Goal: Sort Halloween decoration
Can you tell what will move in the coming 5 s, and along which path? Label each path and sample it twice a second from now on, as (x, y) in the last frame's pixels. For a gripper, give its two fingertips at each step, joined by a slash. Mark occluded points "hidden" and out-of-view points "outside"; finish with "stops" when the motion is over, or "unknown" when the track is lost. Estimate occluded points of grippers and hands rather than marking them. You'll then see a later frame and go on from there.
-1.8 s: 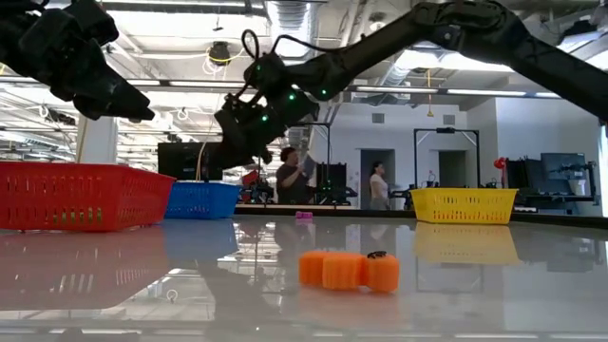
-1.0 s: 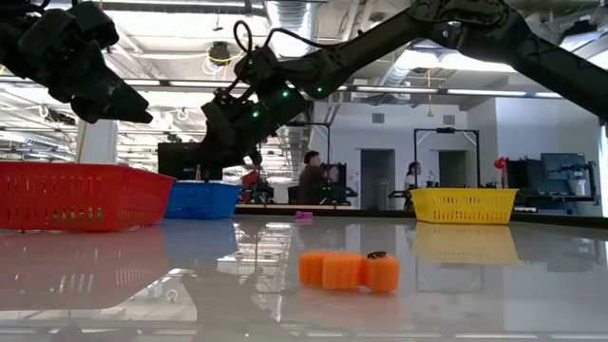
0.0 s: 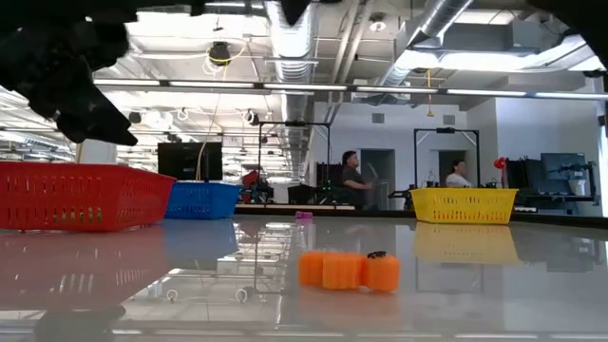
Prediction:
robot's left gripper: (135, 141)/(128, 127) (143, 133)/(138, 120) (155, 115)/(148, 104) (154, 115)/(147, 103) (42, 26)/outside outside outside outside outside outside outside

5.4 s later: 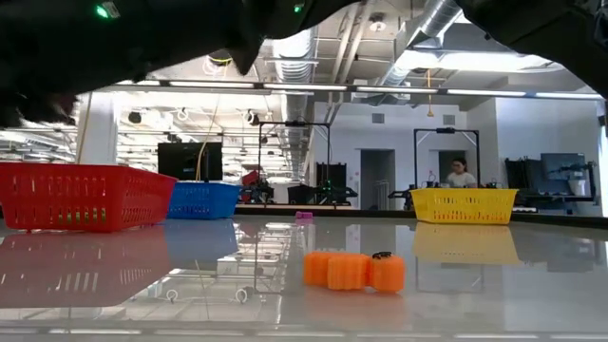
small orange decoration: hidden hidden hidden hidden hidden (330, 38) (423, 127) (440, 152) (457, 176) hidden hidden
robot's left gripper: outside outside outside outside outside (11, 126)/(11, 126) (50, 103)/(50, 103) outside outside outside outside
robot's right gripper: outside outside outside outside outside (332, 23)/(332, 24) (418, 118)/(418, 119) (451, 168)/(451, 168) (455, 168)/(458, 169) (443, 161)/(452, 163) (363, 126)/(367, 134)

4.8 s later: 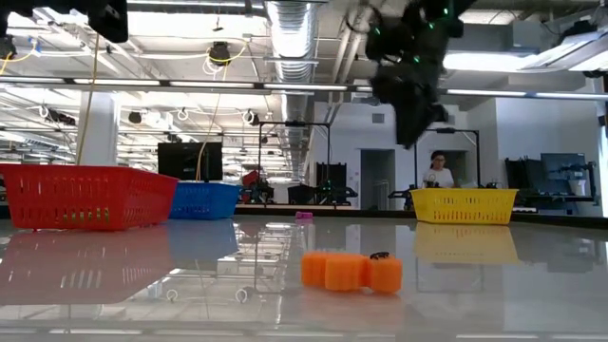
orange pumpkin-stack decoration: (351, 272) (351, 272) (351, 272) (351, 272) (351, 272) (339, 272) (326, 273) (323, 263) (355, 176) (414, 141) hidden
robot's left gripper: outside outside outside outside outside outside outside outside outside outside (123, 12)/outside
robot's right gripper: (402, 146)/(410, 151) (299, 42)/(298, 59) outside outside/(238, 70) (361, 131)/(353, 167) (328, 207)/(333, 212) (320, 323)/(330, 290) (321, 306)/(325, 290) (347, 139)/(345, 138) (425, 135)/(424, 132) (442, 160)/(443, 158)

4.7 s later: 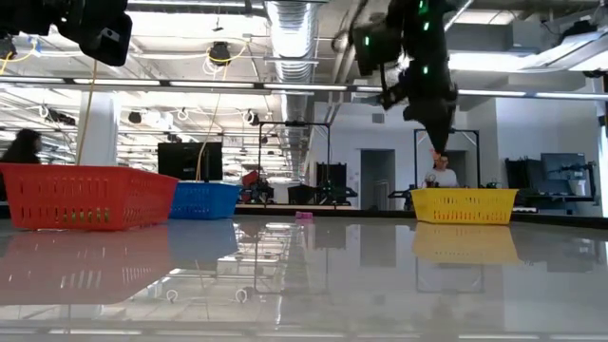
robot's left gripper: (124, 0)/outside (122, 16)/outside (122, 14)/outside (119, 20)/outside (119, 29)/(82, 6) (121, 38)/(86, 15) (123, 37)/(89, 14) (125, 37)/(92, 15) (129, 35)/(97, 13) (91, 23)/outside outside
robot's right gripper: (441, 147)/(442, 145) (435, 163)/(438, 161) (434, 167)/(444, 163) (360, 148)/(367, 154) (138, 34)/(162, 60) outside outside outside outside outside outside

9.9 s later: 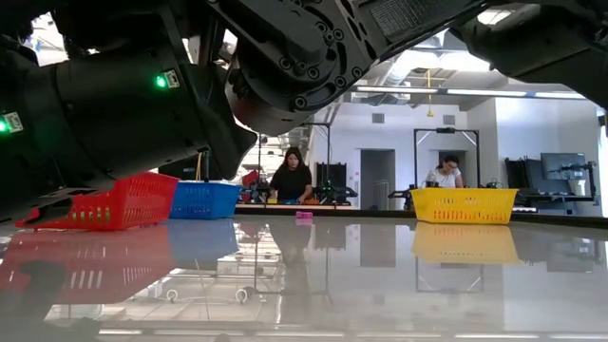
flat green decoration: hidden hidden (162, 152) (213, 146) (131, 136) hidden hidden hidden hidden hidden hidden
robot's right gripper: outside outside (183, 130)/(185, 135) (226, 137)/(227, 142) (98, 145)/(105, 148) (112, 152)/(127, 161) (293, 109)/(297, 133) outside outside outside outside

